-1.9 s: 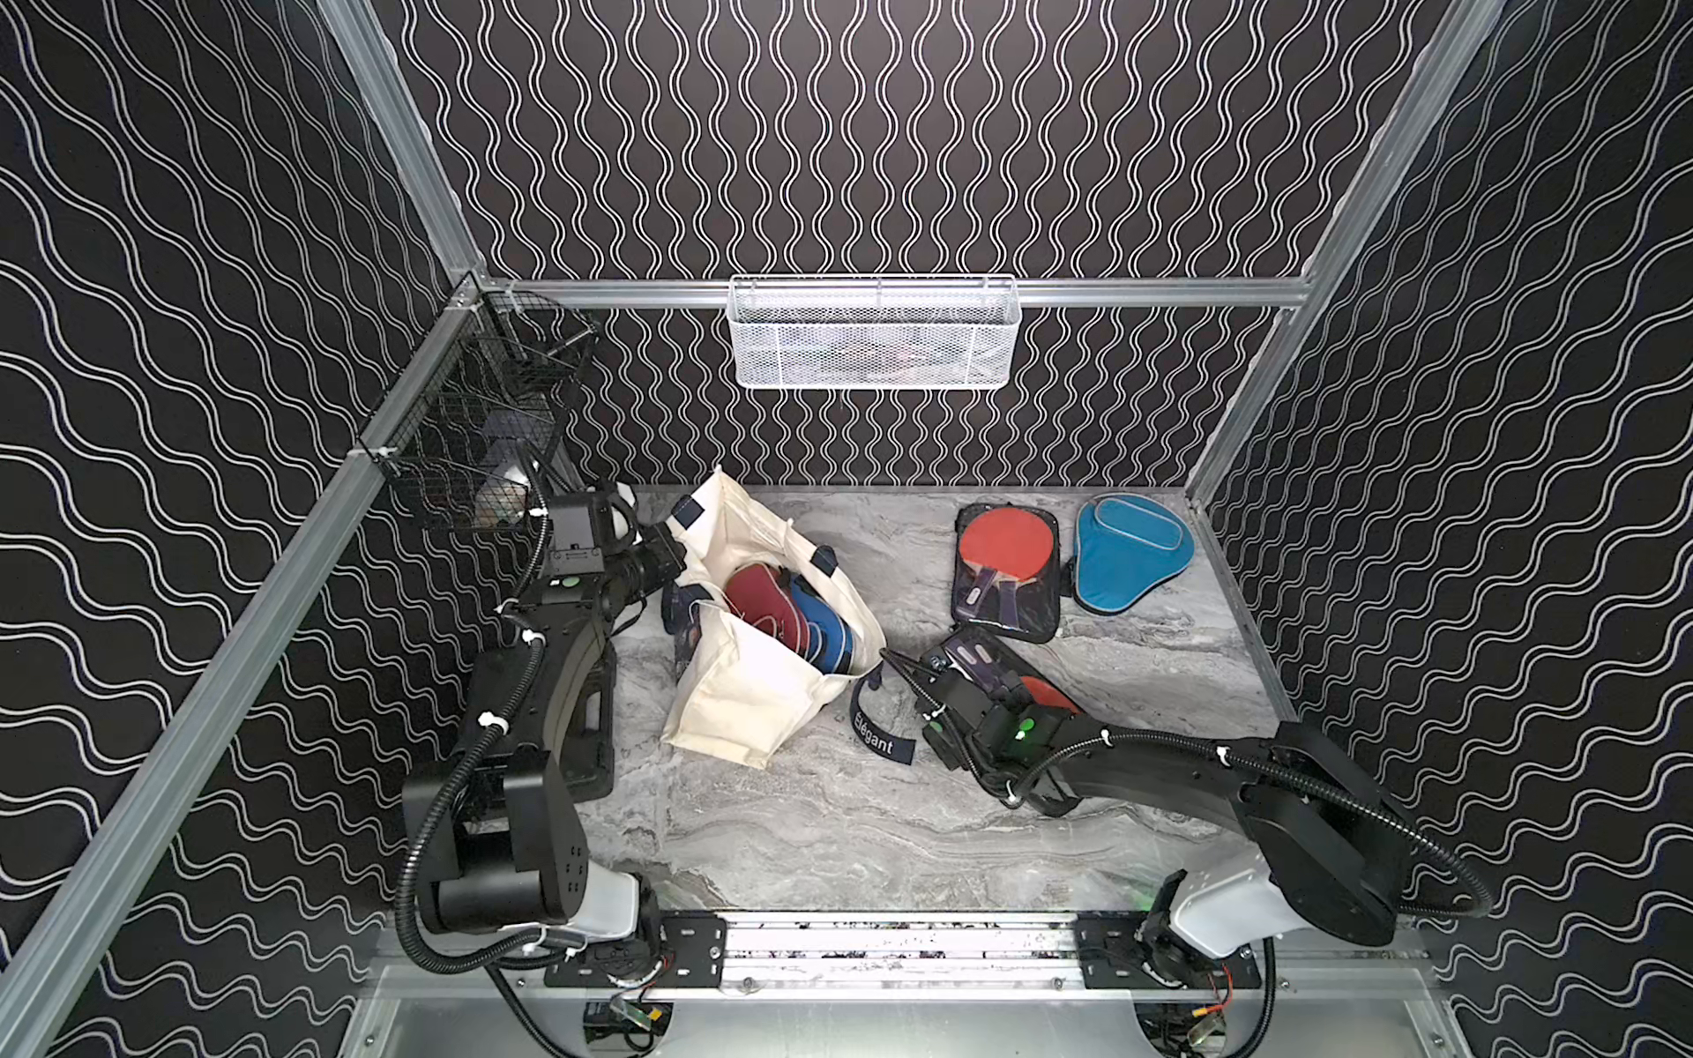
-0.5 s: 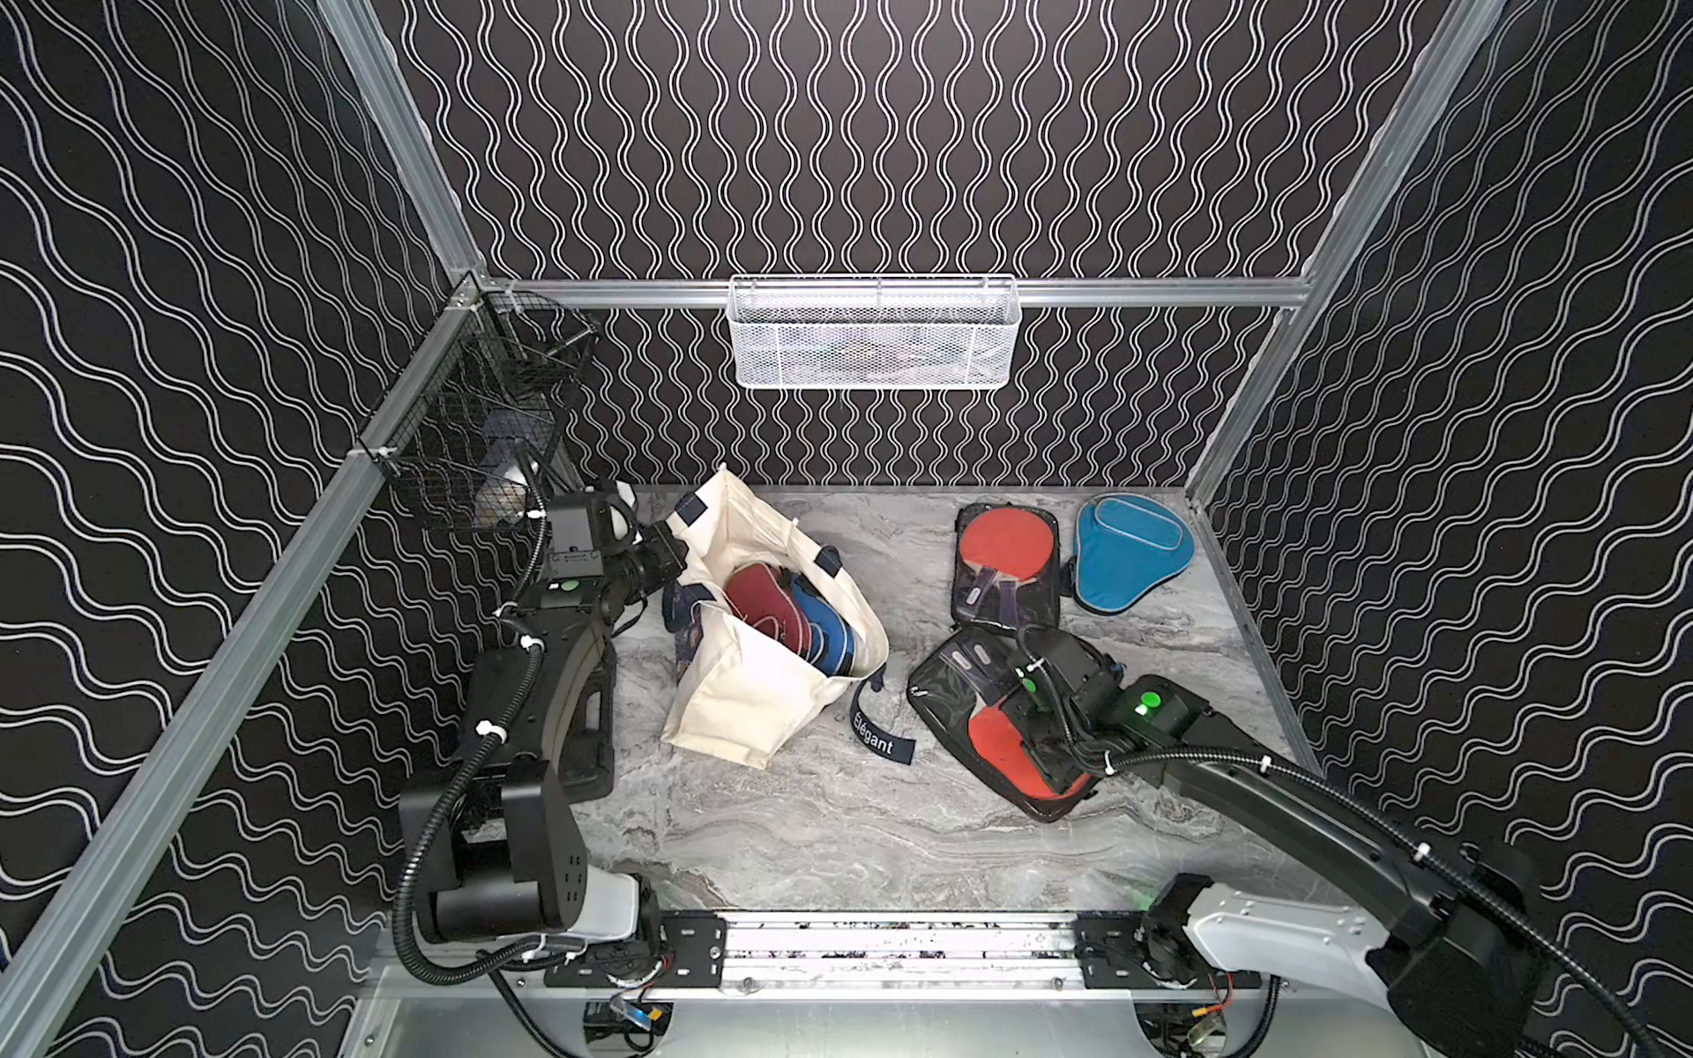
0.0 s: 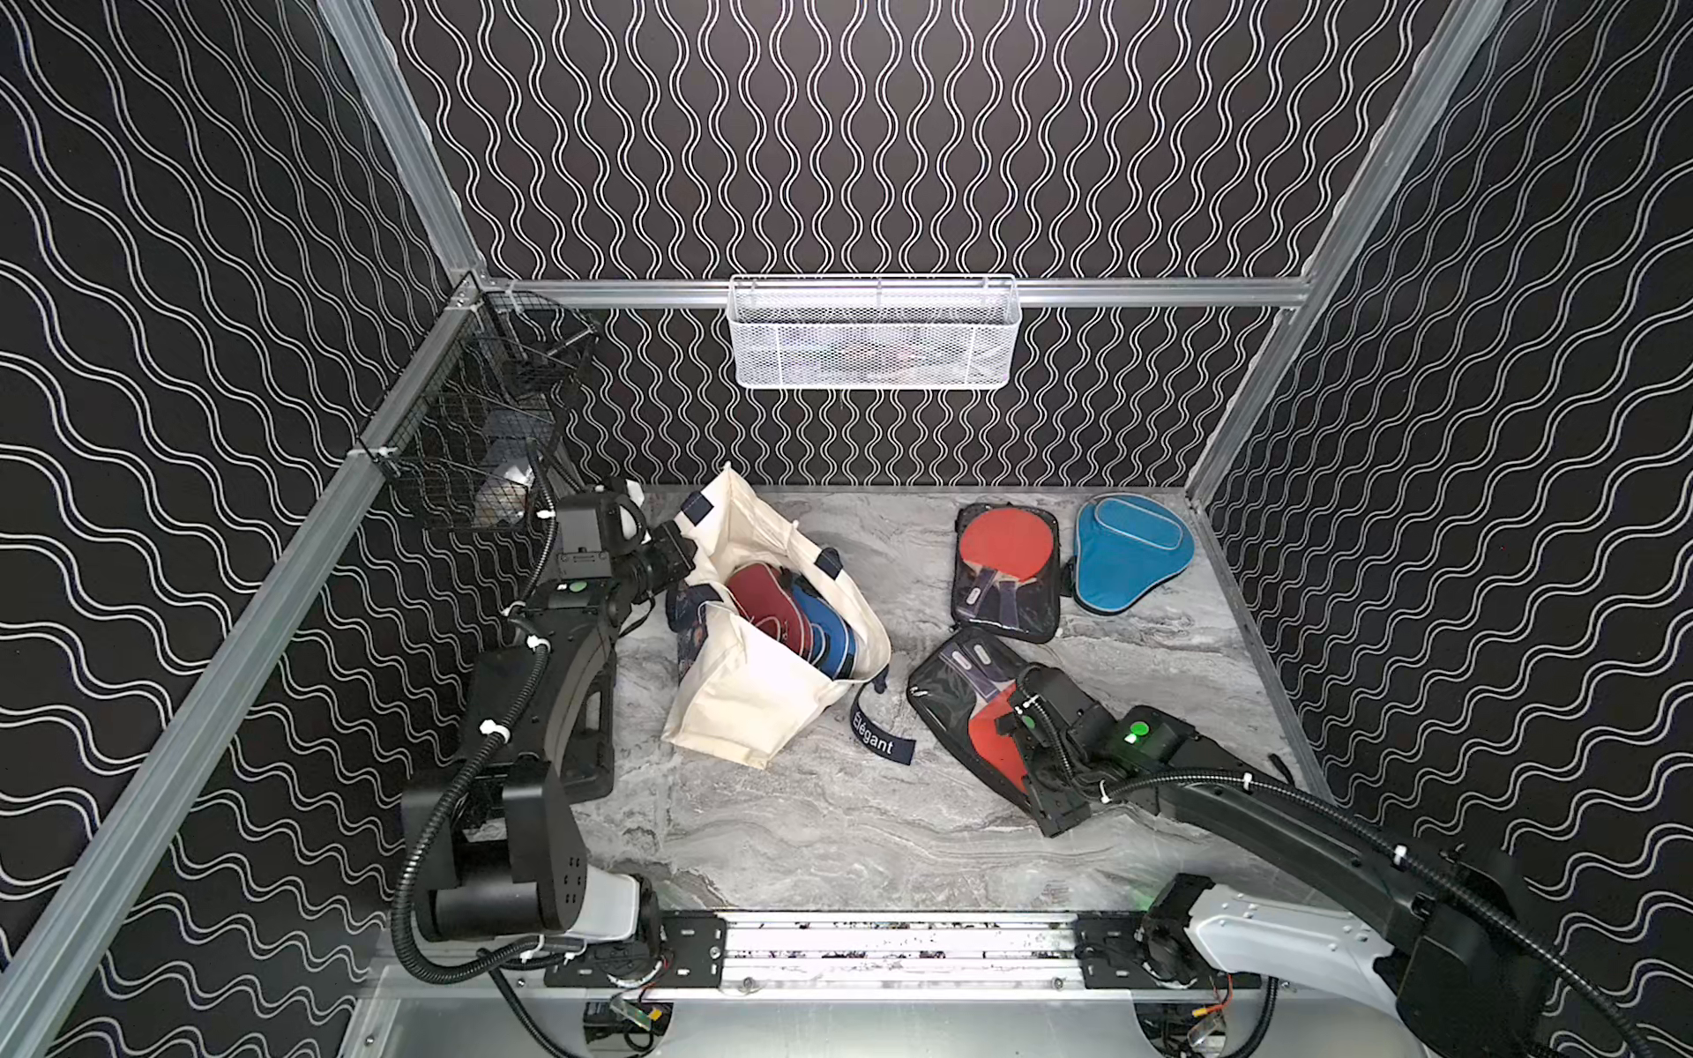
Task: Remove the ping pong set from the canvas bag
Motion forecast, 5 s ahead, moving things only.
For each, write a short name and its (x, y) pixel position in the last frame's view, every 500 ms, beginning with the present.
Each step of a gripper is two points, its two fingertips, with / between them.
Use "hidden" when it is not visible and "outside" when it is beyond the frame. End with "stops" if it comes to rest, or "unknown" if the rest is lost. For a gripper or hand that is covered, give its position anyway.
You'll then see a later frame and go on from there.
cream canvas tote bag: (770, 630) (772, 630) (774, 630) (778, 630) (799, 618) (818, 612) (818, 621) (805, 627) stops
maroon paddle case: (767, 614) (770, 614) (771, 614) (777, 614) (802, 599) (819, 592) (814, 604) (804, 607) stops
robot's left gripper: (691, 547)/(692, 546) (699, 547)/(700, 546) (707, 548)/(708, 547) (717, 548)/(718, 548) (779, 540)/(780, 540) (803, 500)/(804, 501) (815, 562)/(816, 563) (792, 565)/(792, 566) stops
robot's right gripper: (1001, 734)/(1034, 802) (1007, 749)/(1036, 816) (1071, 703)/(1083, 772) (1111, 610)/(1129, 674) (1005, 603)/(1045, 638) (955, 617)/(995, 642) (934, 635)/(972, 656) (852, 675)/(891, 691) (818, 654)/(848, 676) (811, 641)/(835, 666) (819, 620)/(846, 643)

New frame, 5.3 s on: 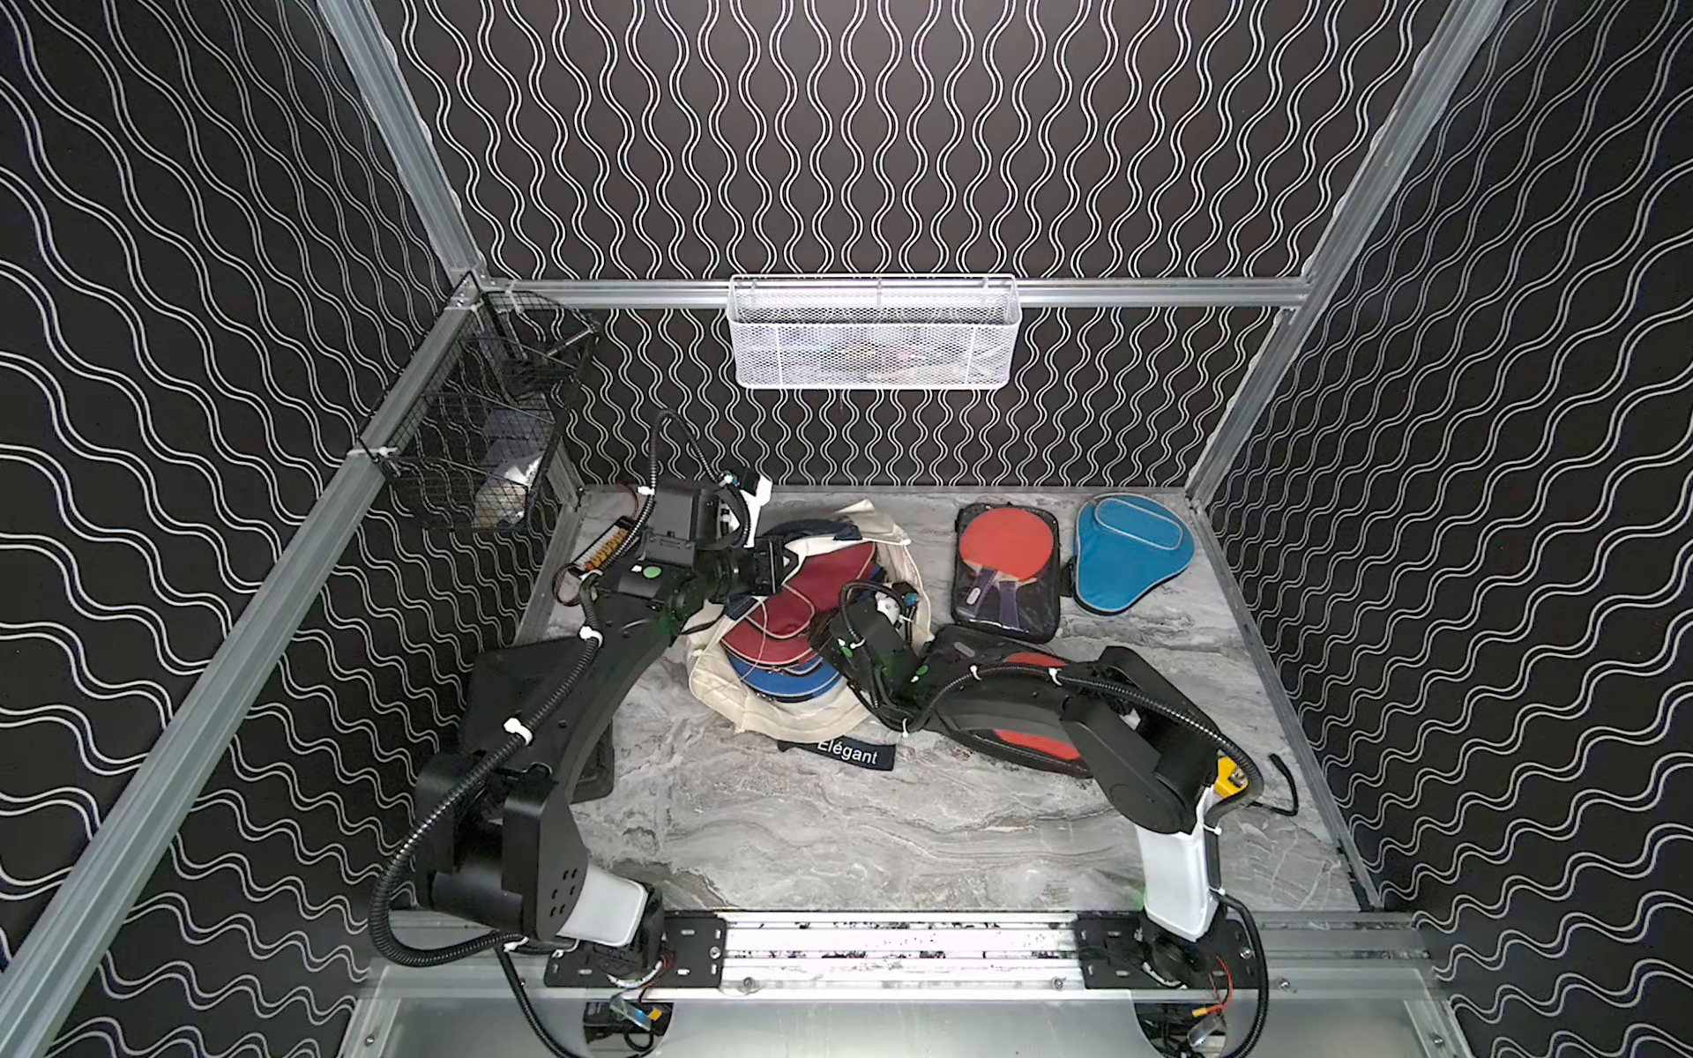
maroon paddle case: (799, 606) (796, 606) (783, 606) (780, 611) (775, 609) (781, 612) (795, 629) (842, 635) (917, 625) (972, 594) (987, 551)
robot's right gripper: (818, 618)/(846, 640) (813, 608)/(840, 627) (792, 590)/(814, 606) (792, 605)/(803, 618) (793, 600)/(797, 606) (796, 602)/(799, 605) (826, 633)/(828, 635) (874, 644)/(876, 645) (963, 612)/(964, 614) (1021, 574)/(1022, 576) (1019, 532)/(1020, 533)

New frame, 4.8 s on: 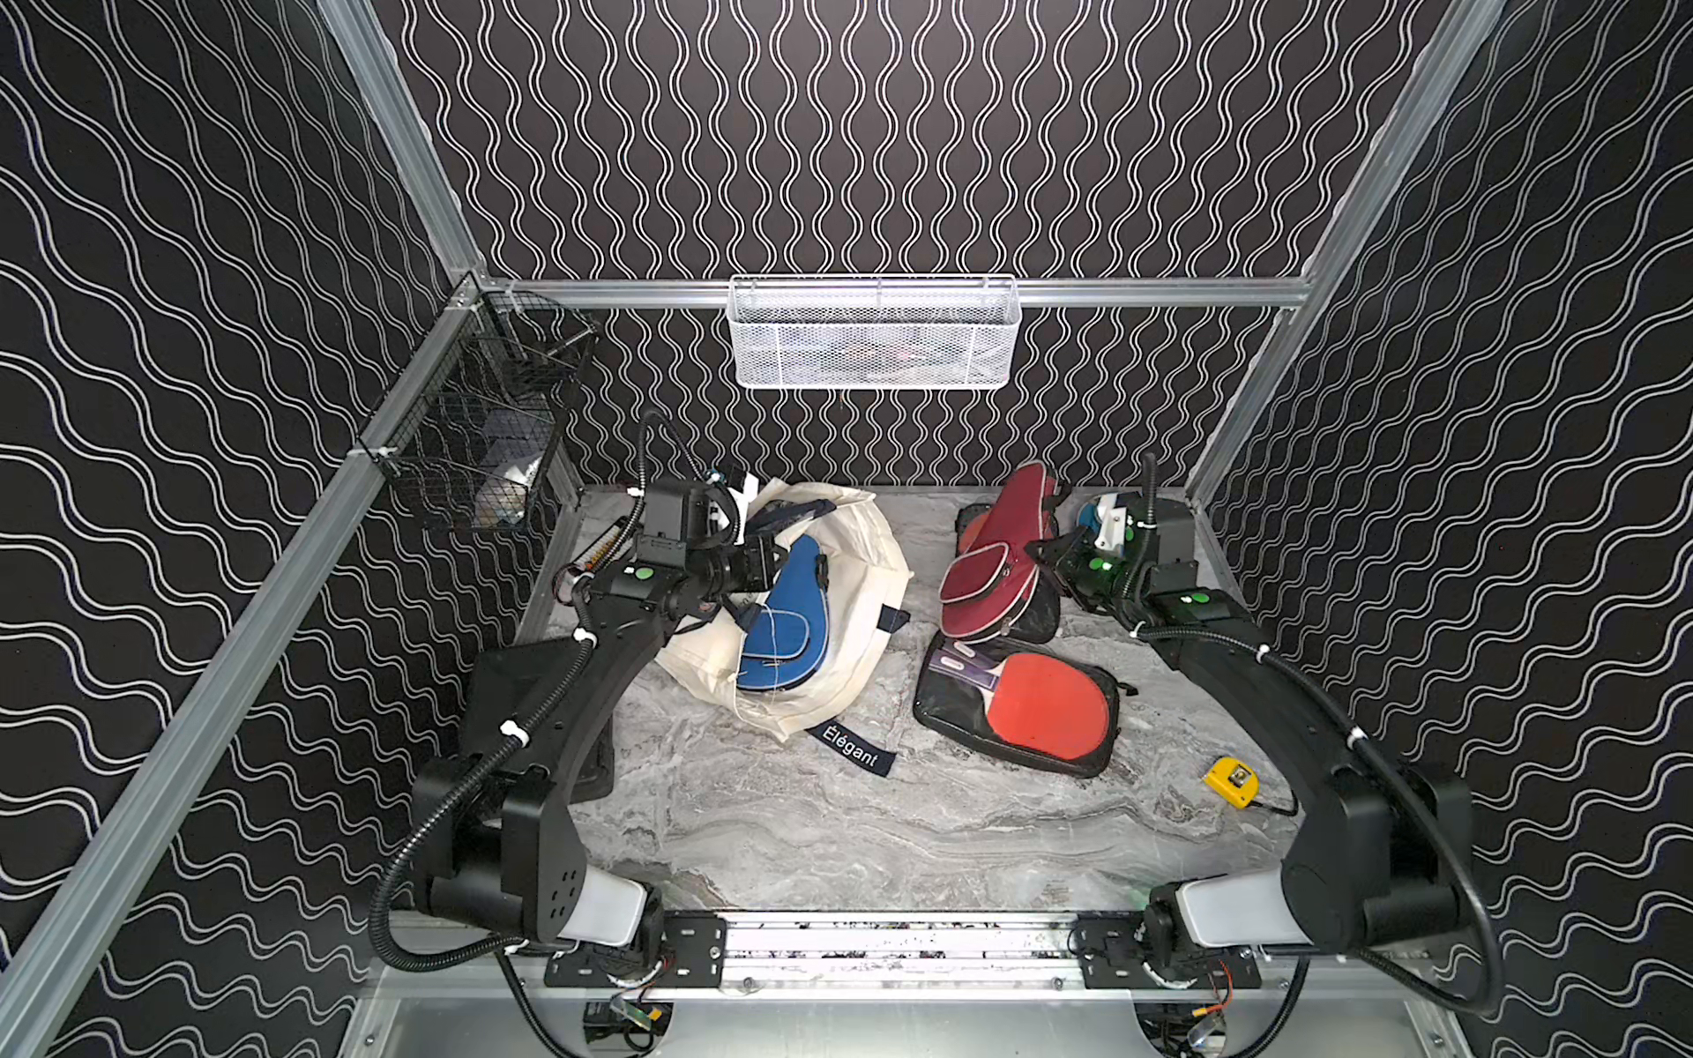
cream canvas tote bag: (788, 611) (790, 615) (790, 617) (785, 619) (783, 619) (783, 619) (783, 619) (783, 618) (783, 617) (802, 620) (819, 634)
maroon paddle case: (997, 561) (967, 532) (928, 528) (910, 543) (912, 555) (913, 558) (913, 558) (913, 558) (913, 558) (934, 567) (944, 571)
dark blue paddle case: (786, 619) (787, 623) (788, 628) (788, 630) (786, 630) (786, 630) (786, 630) (786, 629) (788, 625) (811, 635) (830, 656)
red paddle set in clear black-edged pouch: (1005, 571) (1005, 571) (1005, 571) (1005, 571) (1005, 571) (1005, 571) (1005, 571) (1005, 571) (1005, 571) (1028, 575) (1040, 577)
robot's right gripper: (1029, 546)/(1031, 548) (1000, 505)/(1001, 507) (942, 523)/(944, 524) (934, 544)/(935, 545) (926, 534)/(949, 554) (938, 521)/(971, 543) (917, 590)/(949, 604) (882, 577)/(905, 595) (877, 556)/(878, 556) (890, 538)/(890, 538) (910, 567)/(911, 567)

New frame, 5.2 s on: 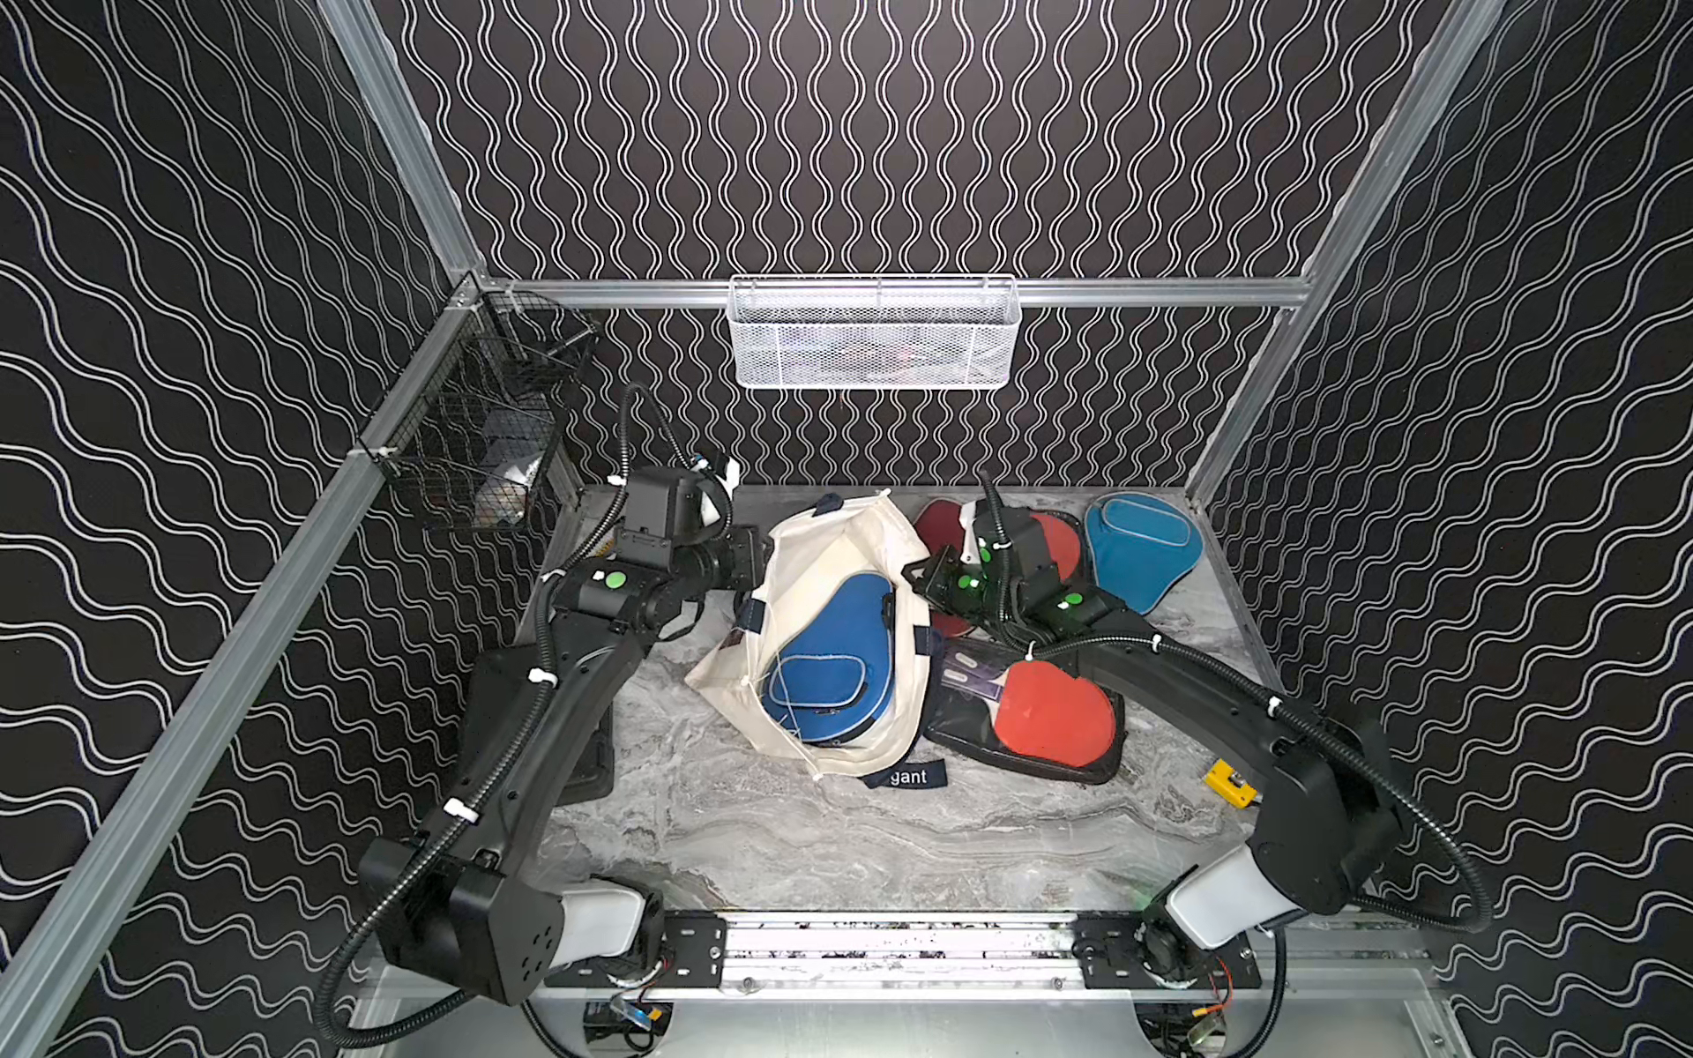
dark blue paddle case: (833, 664) (830, 664) (828, 663) (830, 664) (839, 674) (839, 661) (840, 648) (841, 635) (844, 629) (847, 623) (858, 612)
robot's left gripper: (741, 546)/(770, 547) (740, 534)/(788, 541) (787, 576)/(828, 591) (814, 616)/(855, 636) (819, 646)/(861, 673) (832, 667)/(871, 702) (839, 687)/(877, 725) (860, 691)/(867, 698) (857, 671)/(860, 673) (844, 650)/(847, 653) (849, 628)/(853, 630)
robot's right gripper: (907, 570)/(908, 571) (902, 566)/(904, 567) (903, 557)/(904, 558) (907, 553)/(907, 554) (910, 575)/(910, 576) (915, 567)/(915, 567) (910, 552)/(910, 553) (912, 539)/(912, 540) (920, 538)/(920, 538) (931, 550)/(931, 550) (937, 565)/(938, 565)

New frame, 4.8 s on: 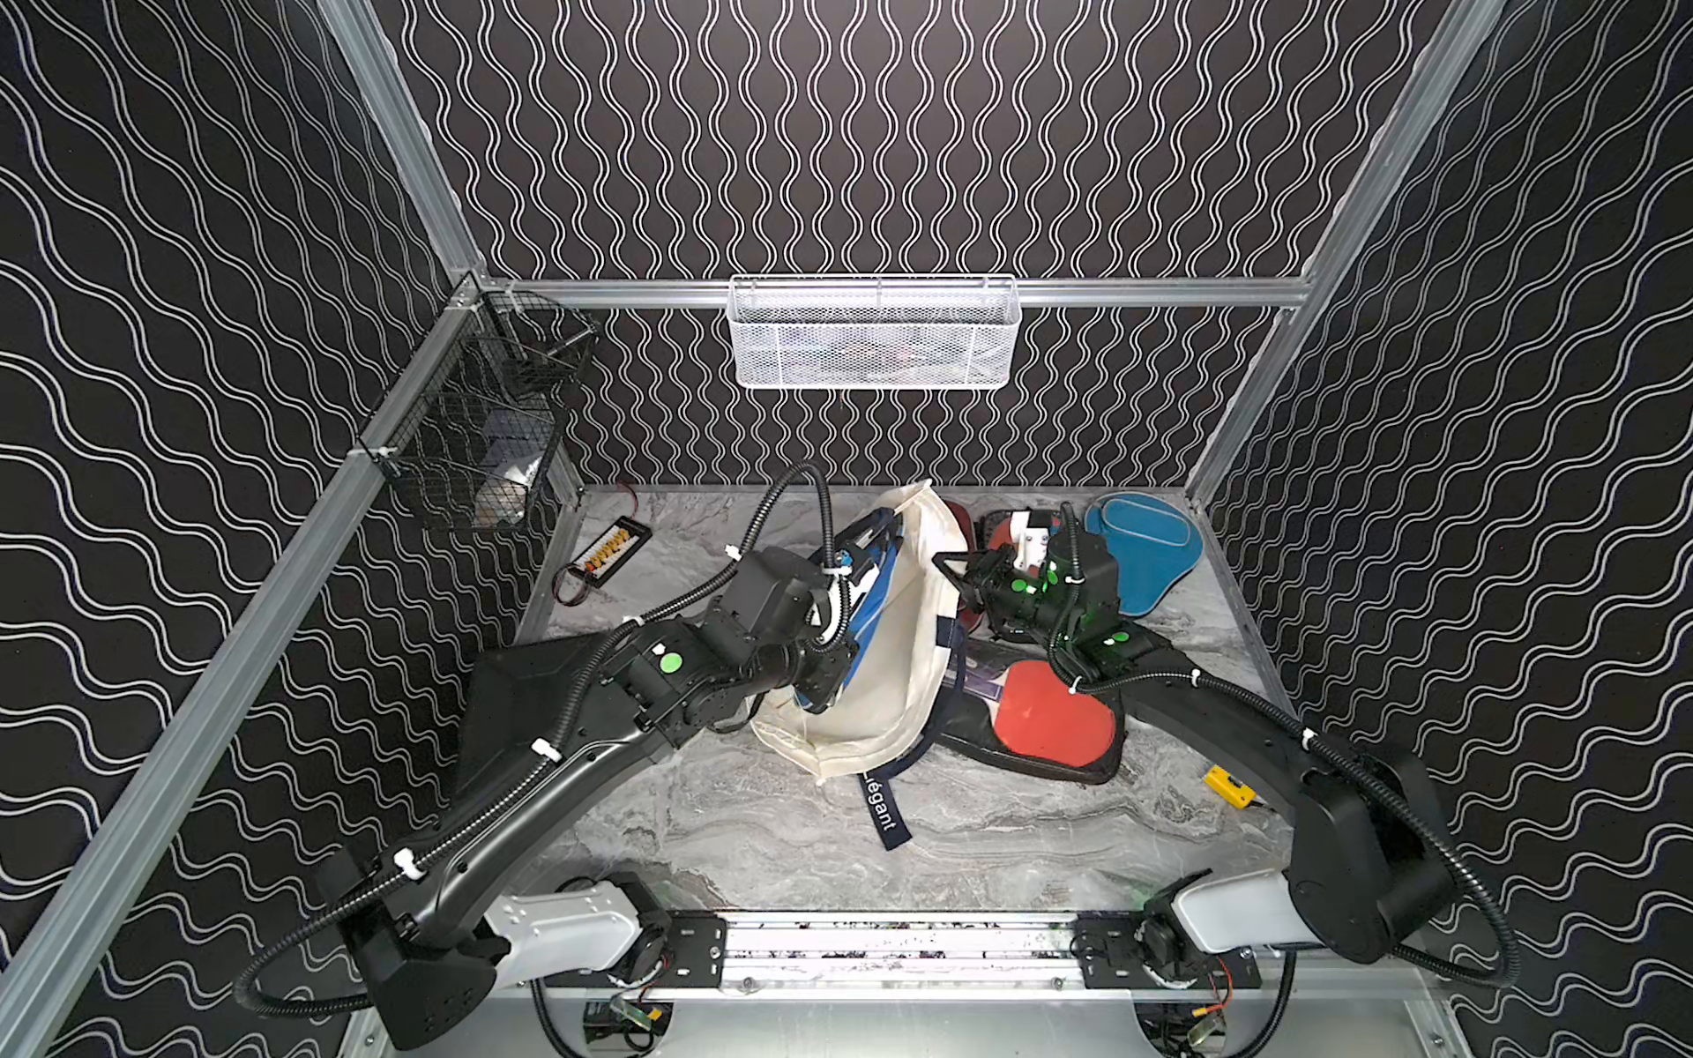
dark blue paddle case: (849, 619) (868, 592) (862, 529) (836, 489) (767, 492) (762, 524) (741, 538) (721, 553) (708, 558) stops
robot's left gripper: (843, 635)/(846, 638) (852, 612)/(856, 614) (848, 555)/(852, 557) (823, 526)/(827, 529) (784, 528)/(788, 530) (777, 548)/(780, 551) (767, 564)/(770, 566) (745, 580)/(748, 582) (742, 584)/(745, 586) (736, 580)/(739, 581) (720, 566)/(746, 580)
robot's right gripper: (937, 559)/(937, 560) (937, 567)/(937, 568) (944, 567)/(945, 568) (946, 573)/(946, 574) (948, 576)/(949, 576) (947, 579)/(948, 580) stops

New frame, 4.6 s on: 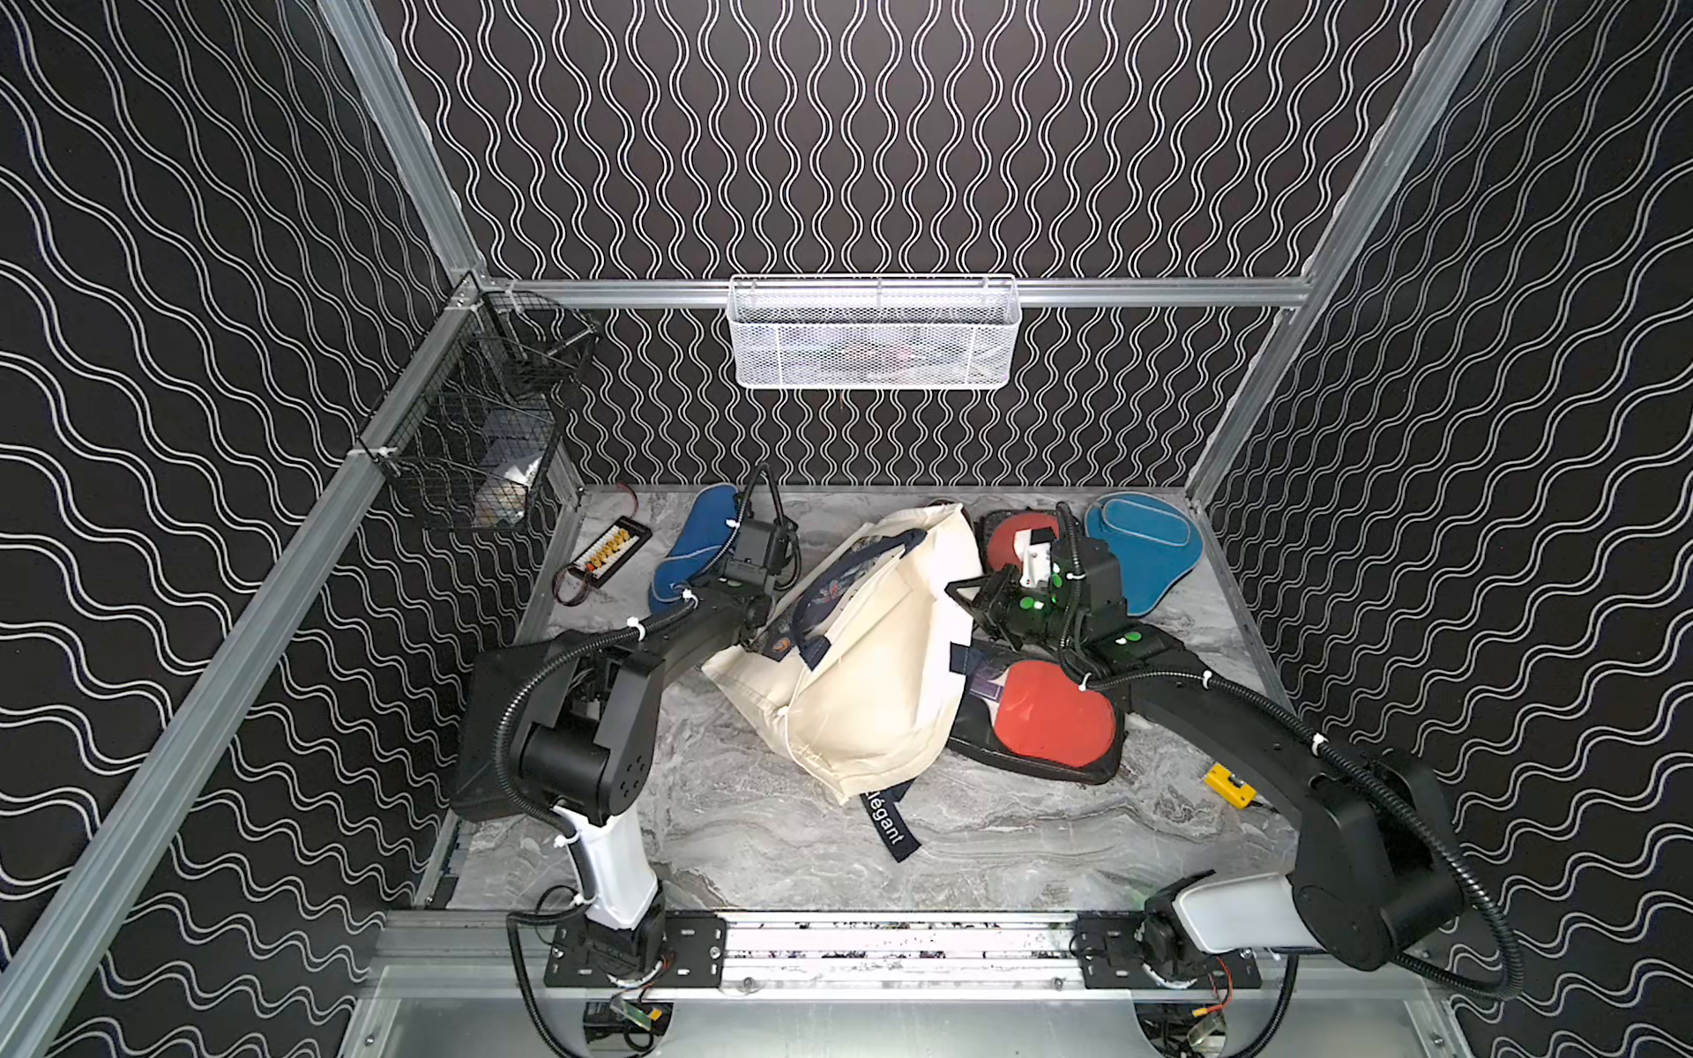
cream canvas tote bag: (852, 656) (852, 652) (852, 648) (857, 626) (862, 606) (867, 601) (859, 596) (851, 596) (837, 625) (805, 673) (805, 693)
robot's left gripper: (733, 579)/(736, 581) (716, 555)/(754, 572) (721, 535)/(784, 551) (724, 551)/(791, 562) (736, 554)/(801, 564) (754, 542)/(818, 556) (760, 544)/(821, 557) (793, 564)/(797, 565) (775, 570)/(777, 570) (748, 609)/(750, 609) (758, 640)/(760, 640)
robot's right gripper: (949, 589)/(950, 589) (949, 592)/(949, 593) (947, 587)/(948, 588) (949, 545)/(949, 546) (936, 515)/(937, 516) (936, 515)/(937, 516) (933, 509)/(934, 510) (917, 510)/(918, 511) (901, 553)/(902, 553) (874, 620)/(876, 621) (858, 612)/(860, 612)

